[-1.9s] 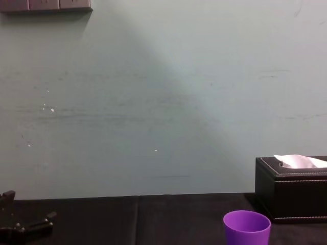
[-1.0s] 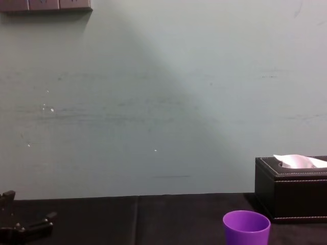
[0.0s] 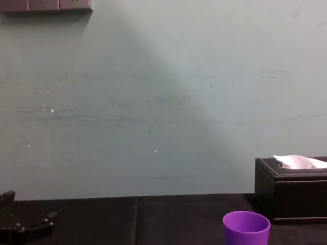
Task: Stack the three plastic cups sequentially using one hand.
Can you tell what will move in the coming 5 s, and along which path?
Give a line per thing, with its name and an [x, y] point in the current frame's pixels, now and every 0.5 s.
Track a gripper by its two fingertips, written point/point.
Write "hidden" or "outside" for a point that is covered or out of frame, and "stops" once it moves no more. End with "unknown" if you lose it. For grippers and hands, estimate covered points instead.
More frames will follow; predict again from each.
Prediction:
lime green plastic cup: hidden hidden [267, 177] [258, 181] [243, 187] [241, 197] [246, 204] [247, 210] [247, 226] [247, 234] [247, 234]
right gripper: outside outside [256, 173]/[276, 160] [247, 177]/[268, 164] [231, 183]/[253, 171] [229, 194]/[250, 181] [234, 202]/[255, 187] [235, 204]/[256, 187] [234, 204]/[256, 186] [234, 205]/[256, 186] outside

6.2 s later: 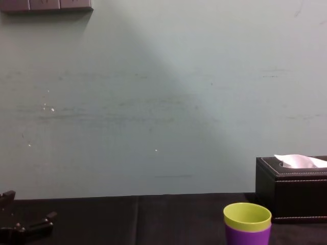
blue plastic cup: hidden hidden hidden hidden hidden hidden hidden [264, 200] [264, 175] [253, 183] [248, 202]
right gripper: outside outside outside outside outside outside outside [248, 203]/[275, 186] [248, 174]/[273, 161] [238, 184]/[261, 170] [234, 199]/[255, 183]

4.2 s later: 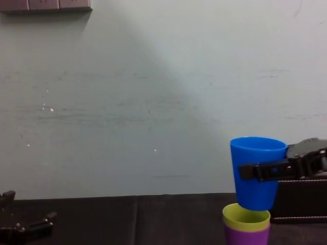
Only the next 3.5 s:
blue plastic cup: [257, 172] [250, 191] [248, 210] [247, 225] stops
right gripper: [241, 172]/[265, 159] [235, 192]/[258, 178] [233, 202]/[254, 185] [232, 209]/[253, 189] [232, 209]/[253, 189] [248, 194]/[272, 175] [283, 189]/[303, 171] [319, 198]/[326, 180]

